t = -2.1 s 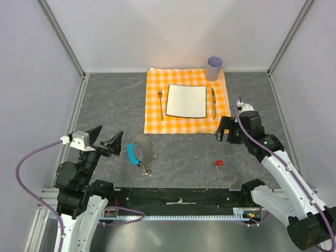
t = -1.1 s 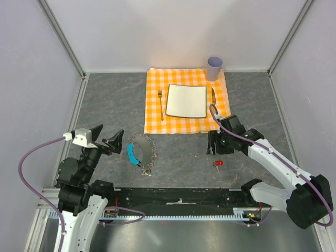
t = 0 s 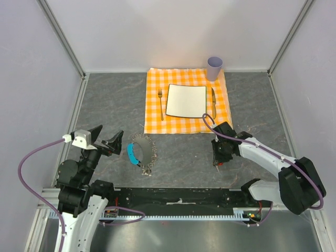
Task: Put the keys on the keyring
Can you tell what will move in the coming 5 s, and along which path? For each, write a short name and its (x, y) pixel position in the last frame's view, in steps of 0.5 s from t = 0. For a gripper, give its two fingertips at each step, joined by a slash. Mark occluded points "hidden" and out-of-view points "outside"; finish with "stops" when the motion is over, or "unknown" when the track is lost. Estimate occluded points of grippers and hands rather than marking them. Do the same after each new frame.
key with red tag: (218, 164) (218, 164) (213, 158) (202, 143) (196, 136) stops
robot's left gripper: (103, 125)/(122, 129) (103, 125)/(122, 129) (103, 124)/(122, 129) (107, 123)/(125, 128) (118, 124)/(135, 126) (136, 141)/(150, 143) (146, 147)/(151, 147) (151, 145)/(155, 146) (155, 149)/(158, 149) (157, 151)/(160, 151) (161, 151)/(162, 152)
robot's right gripper: (214, 162)/(217, 162) (214, 163)/(215, 163) (214, 161)/(214, 161) (203, 139)/(203, 139) (198, 134)/(198, 134) (197, 135)/(197, 135) stops

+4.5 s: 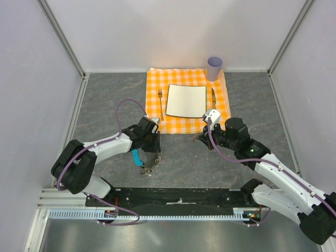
metal keyring with blue handle: (146, 155) (147, 155) (145, 152) (143, 150) (143, 150) (143, 150) (144, 150) (147, 151) (150, 152) (151, 152) (155, 149)
robot's left gripper: (157, 151)/(160, 151) (161, 151)/(162, 152) (150, 143)/(150, 143) (152, 147)/(153, 147) (149, 149)/(154, 149) (145, 157)/(151, 158) (148, 155)/(153, 156) (155, 155)/(159, 156) (161, 154)/(164, 155) (160, 155)/(163, 155) (166, 147)/(169, 147)

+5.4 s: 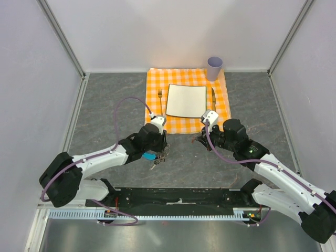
robot's left gripper: (161, 142)/(166, 144) (162, 147)/(165, 148) (164, 147)/(167, 149) (168, 146)/(169, 147) (170, 144)/(170, 144) (171, 147)/(171, 147) (170, 152)/(170, 152) (165, 146)/(168, 147) (163, 148)/(167, 150) (164, 145)/(166, 146) (164, 146)/(166, 147)

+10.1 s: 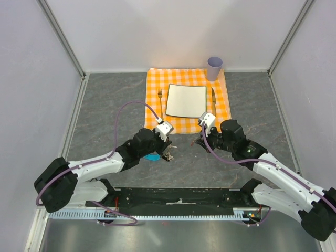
key with red tag: (193, 142) (194, 142) (194, 142) (194, 142) (194, 142) (194, 142) (196, 140) (198, 140) (197, 143) (200, 139) (200, 139)
metal keyring with blue handle: (158, 149) (158, 149) (158, 149) (158, 149) (158, 149) (158, 149) (167, 149) (181, 150) (176, 153) (165, 153) (165, 154)
robot's left gripper: (171, 141)/(171, 141) (163, 143)/(168, 145) (167, 140)/(171, 141) (168, 142)/(171, 143) (168, 142)/(170, 143) (168, 143)/(168, 143) (174, 140)/(174, 140) (184, 146)/(184, 146) (181, 135)/(181, 135) (180, 153)/(180, 153) (184, 151)/(184, 151)
robot's right gripper: (195, 141)/(195, 141) (196, 140)/(196, 140) (196, 140)/(196, 140) (196, 140)/(196, 140) (196, 140)/(196, 140) (196, 140)/(196, 140) (198, 139)/(198, 139) (199, 139)/(199, 139) (198, 142)/(198, 142) (202, 137)/(202, 137) (202, 137)/(202, 137)

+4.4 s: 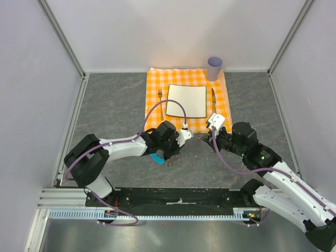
metal keyring with blue handle: (165, 153) (165, 154) (166, 155) (166, 156) (165, 156) (165, 156) (165, 156) (166, 157) (167, 158) (168, 159) (171, 160)
robot's right gripper: (201, 137)/(201, 137) (202, 137)/(202, 137) (202, 137)/(202, 137) (202, 137)/(202, 137) (202, 137)/(202, 137) (202, 137)/(202, 137) (202, 137)/(202, 137) (202, 138)/(202, 138) (197, 143)/(197, 143) (193, 153)/(193, 153) (190, 151)/(190, 151)

